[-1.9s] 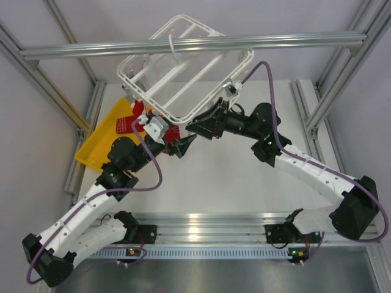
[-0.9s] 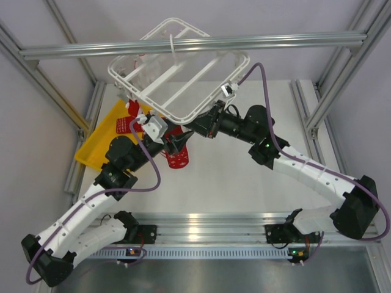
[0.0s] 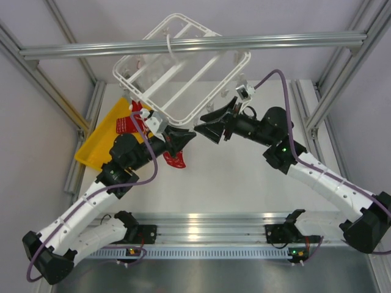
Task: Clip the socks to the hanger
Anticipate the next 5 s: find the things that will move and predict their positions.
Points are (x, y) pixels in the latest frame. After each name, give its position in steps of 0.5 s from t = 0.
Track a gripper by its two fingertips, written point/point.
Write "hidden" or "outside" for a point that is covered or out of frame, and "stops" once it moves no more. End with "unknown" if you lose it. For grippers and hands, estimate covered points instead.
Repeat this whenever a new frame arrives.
robot's left gripper: (194, 132)/(195, 132) (197, 134)/(197, 134) (198, 135)/(198, 135) (198, 135)/(198, 135) (185, 128)/(195, 141) (183, 123)/(194, 138) (177, 126)/(188, 141) (185, 126)/(192, 136) (185, 126)/(187, 129) (188, 128)/(191, 131) (189, 127)/(191, 130)
robot's right gripper: (195, 126)/(201, 117) (207, 133)/(210, 121) (200, 132)/(202, 123) (199, 129)/(200, 126) (196, 124)/(196, 124) (191, 122)/(191, 122) (188, 127)/(188, 126) (187, 128)/(188, 128) (186, 134)/(189, 125) (194, 123)/(200, 118) (194, 124)/(197, 120)

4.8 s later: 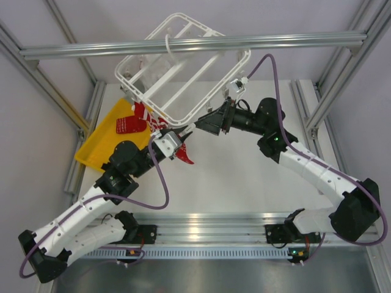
robot's left gripper: (189, 128)/(191, 131) (189, 127)/(192, 130) (189, 127)/(192, 130) (191, 128)/(193, 131) (192, 128)/(194, 131) (190, 129)/(192, 132) (191, 128)/(194, 131) (191, 128)/(193, 131) (189, 127)/(198, 139) (192, 125)/(201, 138) (197, 127)/(197, 128)
robot's right gripper: (193, 124)/(198, 120) (194, 123)/(197, 120) (199, 119)/(202, 116) (196, 126)/(197, 121) (193, 127)/(195, 124) (193, 126)/(194, 124) (193, 124)/(195, 122) (193, 121)/(194, 120) (197, 120)/(198, 118) (198, 118)/(198, 117) (199, 117)/(199, 115)

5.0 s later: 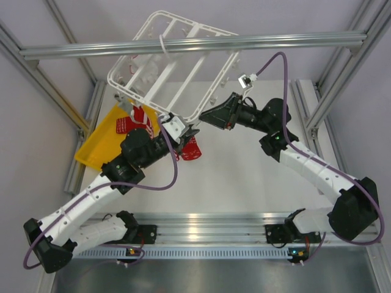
white plastic clip hanger: (175, 68) (173, 68) (172, 70) (168, 72) (167, 71) (163, 73) (169, 74) (167, 74) (167, 74) (166, 73) (171, 71)
robot's left gripper: (197, 127)/(197, 128) (197, 126)/(199, 128) (191, 122)/(202, 136) (191, 122)/(200, 134) (195, 120)/(204, 132) (198, 122)/(198, 122) (194, 119)/(196, 122) (195, 121)/(197, 124) (196, 123)/(198, 125) (196, 123)/(198, 126) (192, 122)/(199, 131)

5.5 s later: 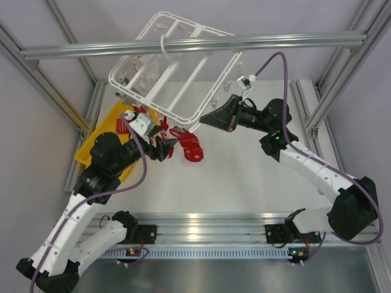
white plastic clip hanger: (177, 70) (175, 69) (174, 69) (174, 68) (175, 67) (177, 66) (178, 65) (177, 65) (173, 66) (169, 66) (168, 65)
red patterned sock: (131, 125) (131, 125) (131, 125) (131, 125) (131, 125) (131, 125) (131, 125) (130, 130) (127, 139) (124, 144) (117, 144)
robot's left gripper: (163, 128)/(176, 139) (126, 144)/(143, 148) (124, 151)/(136, 144) (122, 137)/(132, 137) (123, 120)/(130, 126) (126, 117)/(131, 126) (132, 116)/(135, 122) (133, 122)/(134, 124) (128, 139)/(128, 139) (116, 135)/(116, 135) (114, 151)/(114, 151)

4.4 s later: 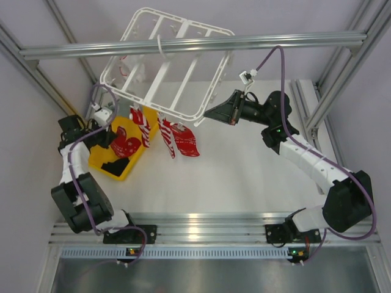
red patterned sock: (125, 143) (118, 144) (110, 145) (111, 146) (112, 148) (111, 147) (137, 146) (183, 155) (190, 149) (192, 143) (193, 142)
robot's left gripper: (117, 136)/(117, 136) (115, 150)/(115, 150) (109, 142)/(110, 142) (107, 145)/(115, 147) (112, 147)/(112, 147) (104, 140)/(104, 140) (134, 133)/(134, 133) (189, 145)/(189, 145) (192, 138)/(192, 138) (194, 134)/(194, 134) (193, 132)/(193, 132)

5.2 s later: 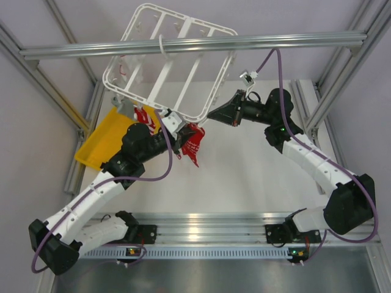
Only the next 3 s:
red patterned sock: (194, 142) (195, 142) (197, 141) (212, 133) (210, 130) (203, 134) (197, 137)
robot's left gripper: (195, 131)/(195, 131) (197, 128)/(197, 128) (199, 127)/(199, 127) (194, 120)/(206, 133) (176, 126)/(192, 140) (143, 130)/(163, 141) (119, 149)/(143, 158)
robot's right gripper: (208, 115)/(208, 114) (208, 115)/(208, 114) (207, 117)/(209, 114) (207, 119)/(211, 113) (227, 120)/(234, 112) (236, 139)/(250, 125) (242, 152)/(257, 137)

